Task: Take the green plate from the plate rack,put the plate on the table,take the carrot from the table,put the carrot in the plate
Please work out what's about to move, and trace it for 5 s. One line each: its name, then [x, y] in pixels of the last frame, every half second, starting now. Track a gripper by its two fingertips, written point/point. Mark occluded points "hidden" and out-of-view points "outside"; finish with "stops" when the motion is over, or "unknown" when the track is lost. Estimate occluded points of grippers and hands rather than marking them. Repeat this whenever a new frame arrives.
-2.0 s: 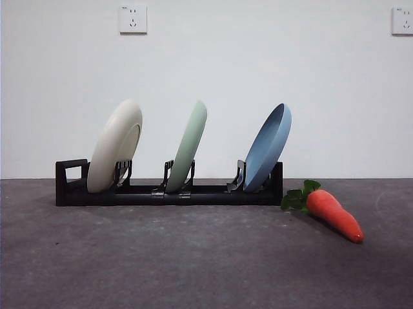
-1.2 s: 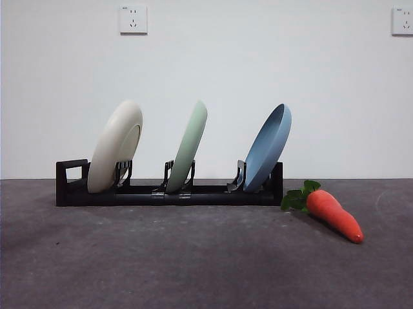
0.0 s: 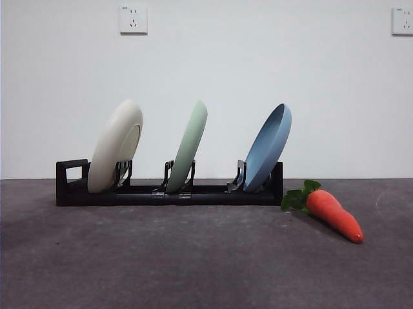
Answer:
green plate: [187, 146] [187, 146] [187, 146] [187, 146] [188, 146] [187, 78] [171, 54] [178, 170] [185, 222] stops
left gripper: outside outside [182, 79]/[225, 67] [188, 122]/[225, 118] [200, 119]/[210, 122] [197, 42]/[206, 46] [194, 19]/[202, 28] [198, 158]/[204, 174] [205, 236]/[211, 255] [218, 149]/[234, 163] outside
right gripper: outside outside outside outside outside outside outside outside outside [368, 19]/[412, 29] [313, 145]/[368, 154]

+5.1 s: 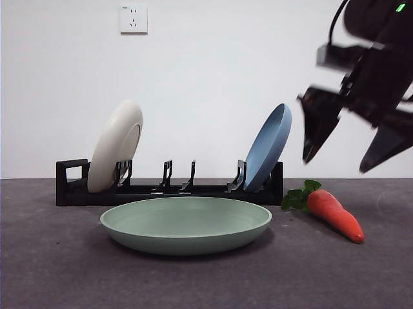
orange carrot with green leaves: [325, 211] [325, 211] [328, 211] [305, 182] [242, 158] [190, 210] stops
right gripper: [305, 163]/[361, 171] [300, 208]/[355, 209] [312, 208]/[340, 207] [289, 178]/[312, 176] [228, 155]/[252, 153] [177, 207]/[204, 203] [181, 108]/[245, 128] [380, 57]/[410, 75] outside outside outside

